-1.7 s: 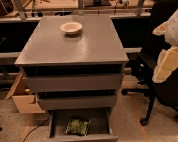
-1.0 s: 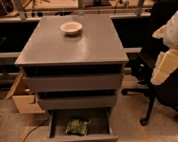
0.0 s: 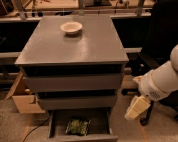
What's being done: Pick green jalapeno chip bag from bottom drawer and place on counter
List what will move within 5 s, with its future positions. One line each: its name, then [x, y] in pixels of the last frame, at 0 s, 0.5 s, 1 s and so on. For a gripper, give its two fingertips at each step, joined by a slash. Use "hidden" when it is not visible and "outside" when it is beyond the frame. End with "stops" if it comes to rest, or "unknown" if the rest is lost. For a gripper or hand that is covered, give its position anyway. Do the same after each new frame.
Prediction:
robot gripper: [127, 118]/[133, 80] [120, 122]/[128, 86] [111, 128]/[121, 95] [102, 133]/[112, 105] [92, 137]/[102, 112] [85, 138]/[94, 115] [80, 139]/[91, 117] [78, 140]/[89, 118] [78, 139]/[91, 120] [77, 135]/[90, 118] [73, 132]/[87, 115]

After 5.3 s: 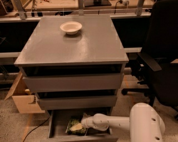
green jalapeno chip bag: [78, 126] [78, 126] [78, 126] [77, 127] [78, 128] [78, 128] [80, 128] [82, 127] [81, 127] [78, 126] [75, 123]
robot gripper: [70, 130]/[84, 114] [69, 129]/[82, 114] [69, 130]/[83, 115] [72, 127]/[79, 119] [74, 125]/[76, 123] [75, 126]/[77, 124] [78, 126]/[79, 124] [80, 125]/[81, 123] [79, 125]/[80, 123] [76, 124]/[76, 122] [73, 122]/[74, 120]

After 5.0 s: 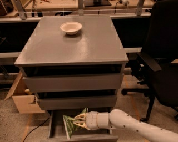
green jalapeno chip bag: [75, 123] [74, 119] [74, 118] [72, 114] [69, 106] [65, 94] [59, 81] [55, 79] [56, 72] [56, 64] [55, 54]
robot gripper: [73, 122]/[74, 120] [72, 119]/[72, 116] [71, 118]/[72, 115] [69, 113]/[70, 110] [66, 106]/[67, 103] [63, 93]/[63, 90] [57, 80]/[56, 77] [53, 77]/[51, 75] [53, 71]/[51, 68] [52, 62]/[50, 60] [50, 52]/[49, 49]

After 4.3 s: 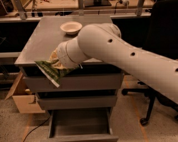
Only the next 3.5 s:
green jalapeno chip bag: [56, 68] [55, 57] [55, 47] [52, 40] [47, 37] [47, 40] [45, 43] [44, 46]
robot gripper: [53, 66]/[51, 63] [51, 55]/[49, 53] [49, 45]/[47, 42] [46, 37]/[44, 34] [40, 35]/[37, 32] [41, 36]/[38, 32] [48, 41]/[31, 25] [54, 45]/[24, 17]

